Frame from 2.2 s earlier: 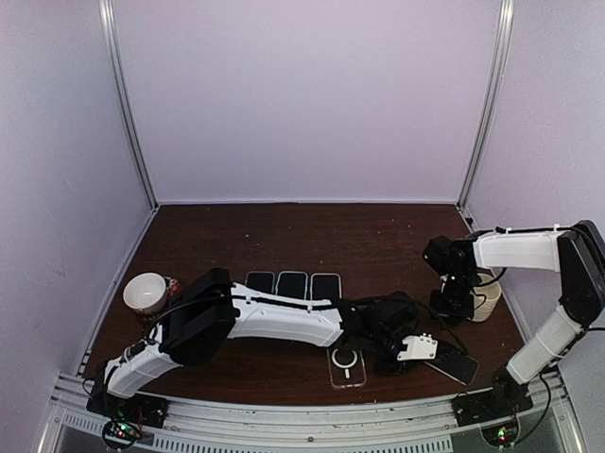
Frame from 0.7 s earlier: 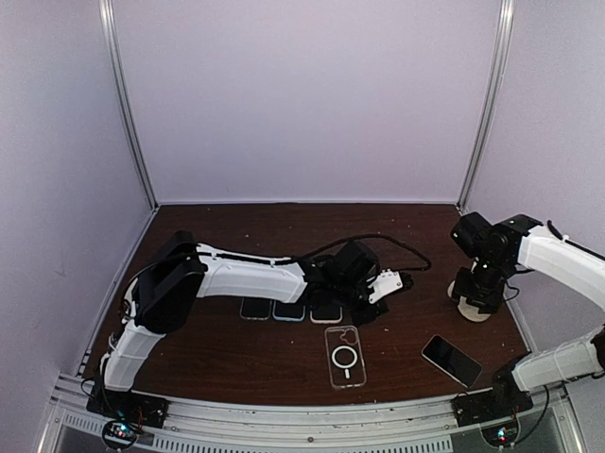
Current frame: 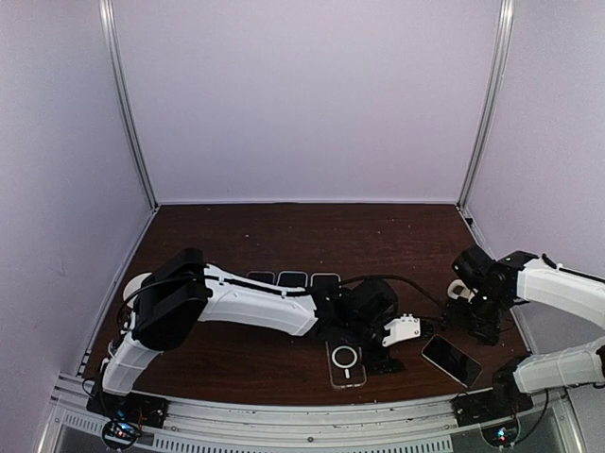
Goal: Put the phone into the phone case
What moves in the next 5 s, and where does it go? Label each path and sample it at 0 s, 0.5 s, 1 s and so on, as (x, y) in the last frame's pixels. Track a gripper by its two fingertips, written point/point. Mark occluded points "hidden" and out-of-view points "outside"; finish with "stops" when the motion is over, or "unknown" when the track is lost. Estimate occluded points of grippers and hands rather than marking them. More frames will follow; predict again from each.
black smartphone: (451, 360) (451, 360) (445, 368) (445, 368) (445, 368) (444, 370) (441, 376) stops
left gripper: (404, 369)/(399, 360) (395, 380)/(391, 375) (396, 373)/(393, 367) (396, 369)/(392, 363) (398, 373)/(393, 365) (391, 378)/(387, 371) (392, 382)/(387, 375) (395, 388)/(392, 368) (398, 393)/(399, 362) (410, 392)/(411, 362) (417, 391)/(418, 363)
right gripper: (444, 326)/(482, 344) (436, 326)/(468, 345) (437, 322)/(467, 342) (450, 315)/(482, 331) (433, 329)/(456, 339) (413, 345)/(434, 350) (413, 341)/(433, 342) (453, 339)/(469, 345) (491, 335)/(504, 345) (489, 304)/(510, 321) (489, 283)/(513, 303)

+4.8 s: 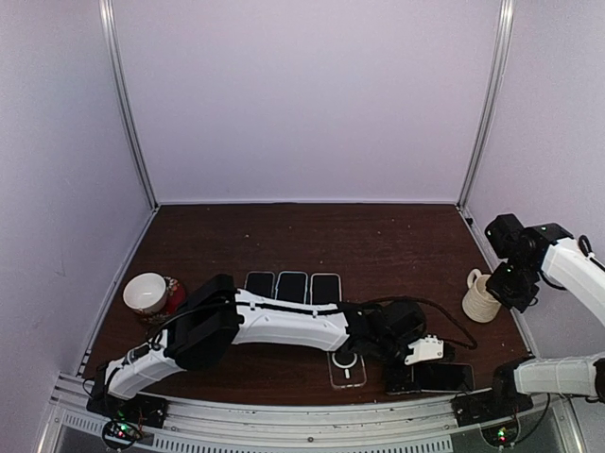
black smartphone: (442, 377) (442, 378) (416, 353) (391, 319) (386, 312) (386, 315) (379, 326) (377, 329) (377, 329) (380, 327) (382, 325)
left gripper: (416, 391)/(417, 362) (419, 392)/(420, 363) (394, 367)/(395, 339) (368, 331)/(369, 306) (310, 292)/(331, 277) (240, 299)/(263, 279) (217, 318)/(243, 299) (215, 321)/(242, 303) (214, 323)/(243, 305) (219, 332)/(248, 319) (225, 341)/(253, 333)
right gripper: (489, 288)/(512, 308) (490, 278)/(514, 297) (480, 275)/(502, 286) (448, 272)/(474, 276) (396, 278)/(414, 278) (392, 296)/(407, 294) (401, 318)/(424, 311) (352, 315)/(383, 306) (357, 328)/(387, 315) (361, 326)/(391, 314) (365, 323)/(395, 314)

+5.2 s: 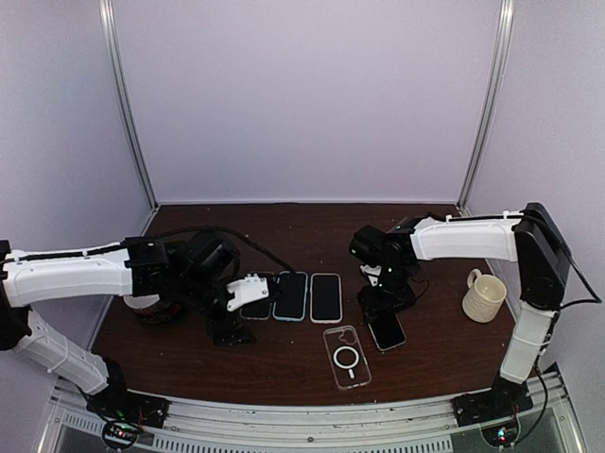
black smartphone: (383, 324) (405, 309) (415, 304) (387, 324) (371, 344) (363, 354) (363, 357) stops
clear phone case with white ring: (347, 357) (352, 357) (362, 355) (366, 355) (365, 357) stops
left gripper: (227, 344)/(255, 339) (290, 370)/(314, 368) (313, 373)/(336, 372) (286, 333)/(315, 324) (279, 329)/(303, 316) (276, 327)/(298, 312) (276, 327)/(298, 312) (276, 329)/(299, 315) (284, 342)/(311, 333) (319, 366)/(346, 364) (330, 368)/(357, 366)
right gripper: (367, 322)/(396, 313) (391, 313)/(421, 306) (401, 311)/(432, 305) (374, 335)/(405, 327) (357, 354)/(389, 344) (349, 362)/(381, 353) (347, 364)/(381, 356) (344, 369)/(384, 359) (351, 363)/(384, 353) (378, 358)/(383, 361) (381, 356)/(386, 361)

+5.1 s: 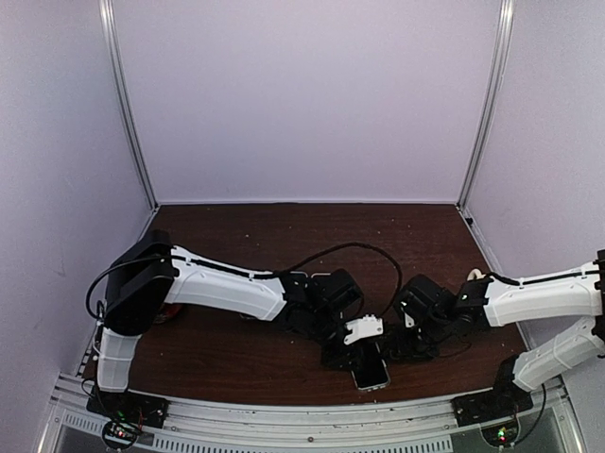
left gripper: (333, 368)/(359, 366) (322, 371)/(350, 368) (328, 373)/(355, 373) (326, 365)/(351, 365) (311, 347)/(334, 343) (294, 330)/(317, 319) (294, 330)/(317, 319) (292, 332)/(315, 323) stops
right gripper: (382, 356)/(387, 361) (380, 355)/(386, 361) (382, 352)/(388, 360) (388, 350)/(394, 359) (385, 357)/(394, 362) (369, 379)/(386, 374) (366, 383)/(386, 379) (366, 385)/(387, 380) (365, 380)/(390, 372) (359, 367)/(395, 356) (363, 372)/(396, 361)

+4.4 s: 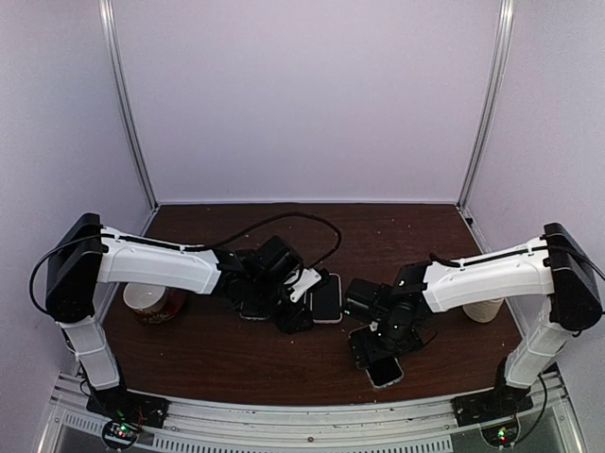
black smartphone: (375, 357) (375, 357) (360, 329) (338, 288) (333, 286) (332, 306) (322, 336) (322, 336) (324, 333) (333, 323) (373, 273)
clear phone case with white ring: (375, 357) (375, 357) (360, 329) (338, 288) (333, 286) (332, 306) (322, 336) (322, 336) (324, 333) (333, 323) (373, 273)
left gripper: (289, 333)/(312, 326) (289, 333)/(312, 326) (304, 315)/(316, 305) (323, 289)/(322, 277) (321, 288)/(322, 278) (317, 304)/(318, 295) (312, 334)/(313, 326) (313, 334)/(314, 326) (314, 328)/(315, 322) (311, 313)/(310, 300) (283, 288)/(277, 245)
right gripper: (358, 366)/(395, 355) (363, 372)/(396, 360) (348, 339)/(374, 330) (329, 297)/(343, 290) (330, 309)/(343, 297) (336, 322)/(344, 311) (334, 327)/(337, 318) (334, 336)/(337, 328) (335, 344)/(337, 337) (342, 335)/(344, 327) (380, 280)/(380, 272)

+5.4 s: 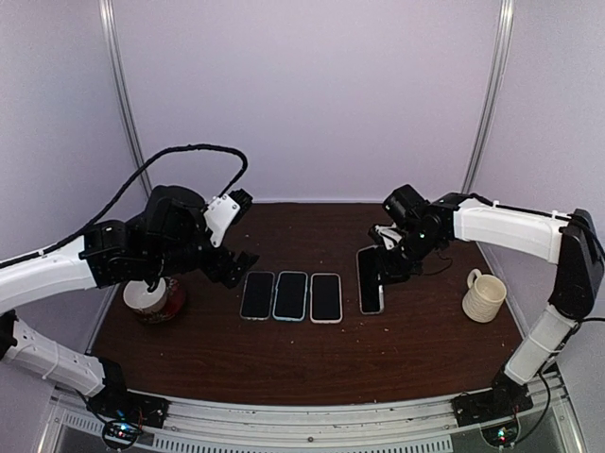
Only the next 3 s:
black smartphone: (371, 280) (362, 291) (366, 294) stops
clear phone case with white ring: (371, 280) (363, 292) (366, 294) stops
left gripper: (233, 286)/(257, 257) (220, 283)/(246, 253) (220, 284)/(247, 254) (220, 285)/(246, 255) (216, 283)/(240, 255) (193, 262)/(209, 237) (168, 267)/(178, 243)
right gripper: (377, 276)/(376, 265) (372, 288)/(367, 279) (380, 294)/(370, 290) (383, 299)/(369, 296) (385, 299)/(374, 296) (409, 260)/(402, 248) (431, 261)/(427, 245)

